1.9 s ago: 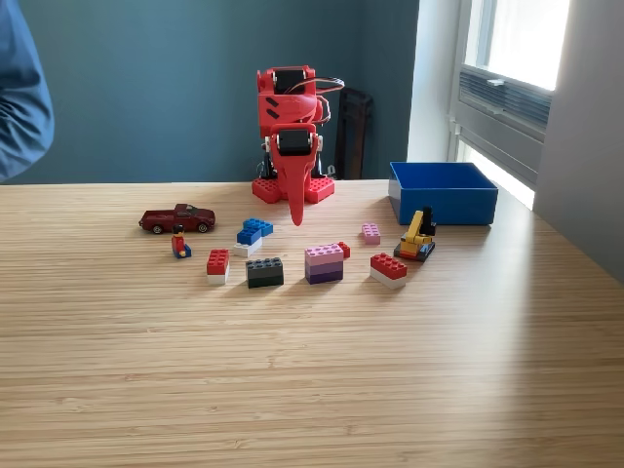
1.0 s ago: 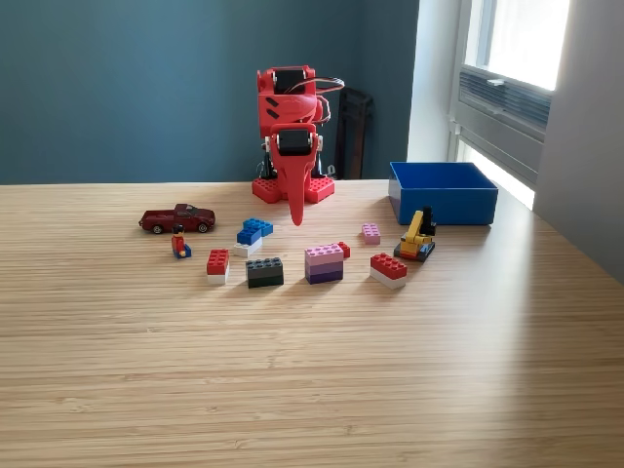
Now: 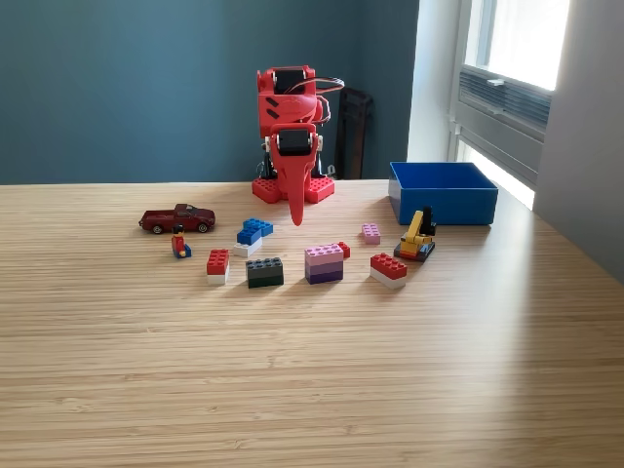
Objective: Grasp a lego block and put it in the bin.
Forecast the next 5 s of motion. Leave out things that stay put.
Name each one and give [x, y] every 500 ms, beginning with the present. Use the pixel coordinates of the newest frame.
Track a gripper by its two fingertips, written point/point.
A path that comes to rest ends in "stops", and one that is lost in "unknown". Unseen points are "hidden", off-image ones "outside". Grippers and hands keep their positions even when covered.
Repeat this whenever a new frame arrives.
gripper: [296, 227]/[296, 227] [299, 223]/[299, 223] [299, 185]/[298, 180] [281, 186]/[273, 185] [280, 171]/[267, 171] [271, 173]/[255, 175] [233, 182]/[208, 191] [196, 202]/[160, 203] [189, 210]/[151, 210] [208, 241]/[176, 249] [201, 249]/[170, 257]

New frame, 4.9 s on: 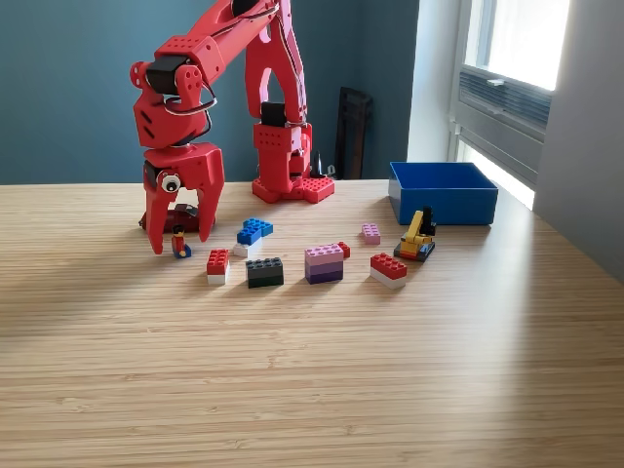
red and blue lego minifigure: [180, 243] [179, 243] [177, 244] [180, 243] [185, 237] [212, 207] [326, 179] [402, 163] hidden hidden hidden
gripper: [201, 247]/[169, 255] [191, 253]/[162, 260] [185, 257]/[160, 262] [188, 257]/[179, 258] [195, 252]/[187, 254] [219, 218]/[213, 221] [317, 193]/[315, 196] [443, 161]/[448, 163] [451, 153]/[458, 154] [444, 155]/[459, 159] [450, 156]/[458, 158]

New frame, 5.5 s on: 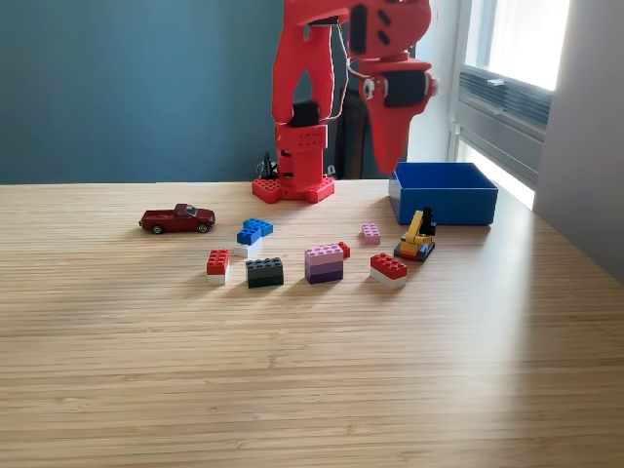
yellow lego excavator: [416, 237] [416, 237] [416, 237] [416, 237] [416, 237] [417, 238] [417, 238] [417, 238] [416, 237] [409, 235] [421, 216]
gripper: [381, 176]/[382, 177] [321, 185]/[321, 185] [299, 182]/[299, 182] [287, 177]/[286, 177] [371, 181]/[373, 182] [401, 213]/[424, 221] [409, 213]/[453, 225] [405, 230]/[446, 242] [395, 245]/[434, 257] [395, 255]/[415, 261] [408, 245]/[428, 250]

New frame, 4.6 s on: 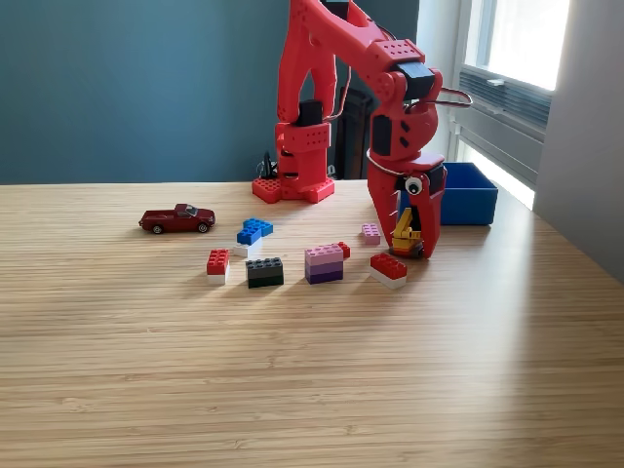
yellow lego excavator: [408, 234] [424, 212] [445, 182] [465, 152] [469, 179] [456, 186] stops
gripper: [396, 256]/[416, 261] [416, 235]/[436, 239] [447, 188]/[469, 192] [467, 157]/[489, 157] [461, 159]/[491, 160] [467, 157]/[489, 157] [452, 168]/[452, 168] [367, 191]/[367, 191] [360, 193]/[360, 193] [354, 193]/[354, 193] [277, 200]/[277, 200]

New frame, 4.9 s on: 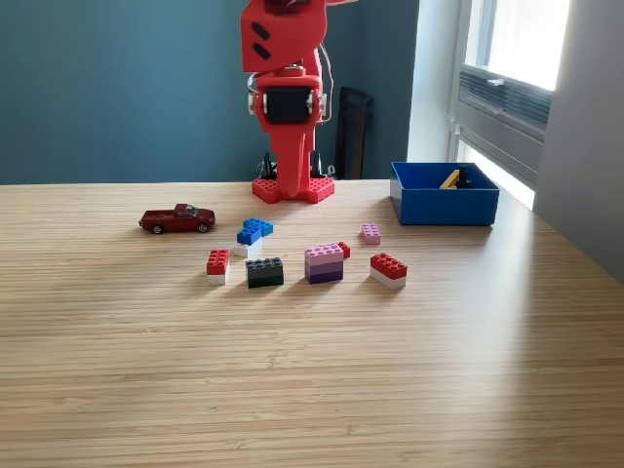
dark grey and green lego block: [264, 273] [264, 273] [264, 273] [264, 273] [264, 273] [264, 273] [264, 273] [265, 274] [265, 274] [285, 250] [348, 191]
gripper: [293, 198]/[293, 198] [225, 210]/[224, 210] [253, 255]/[250, 263] [273, 254]/[274, 266] [265, 252]/[266, 262] [263, 252]/[264, 262] [256, 261]/[256, 273] [257, 277]/[257, 291] [257, 282]/[256, 288] [266, 273]/[266, 279] [339, 194]/[342, 196]

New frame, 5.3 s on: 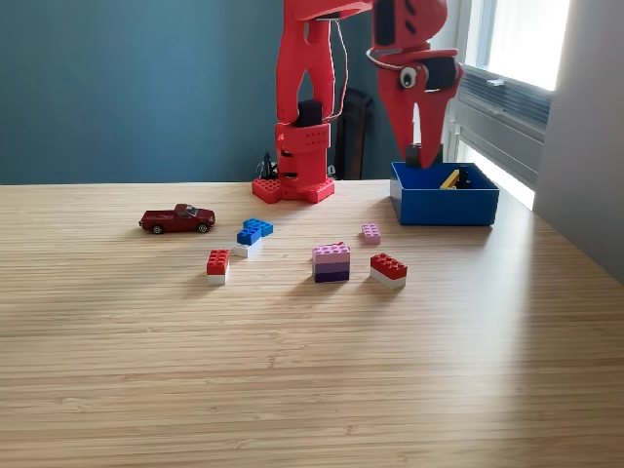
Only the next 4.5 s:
dark grey and green lego block: [424, 156] [448, 149] [438, 149] hidden hidden hidden hidden hidden hidden hidden
gripper: [414, 166]/[421, 168] [444, 158]/[452, 159] [430, 158]/[438, 160] [430, 156]/[450, 161] [416, 155]/[416, 155] [370, 165]/[370, 165] [364, 176]/[364, 176] [353, 184]/[353, 184] [340, 207]/[346, 212] [318, 248]/[330, 263]

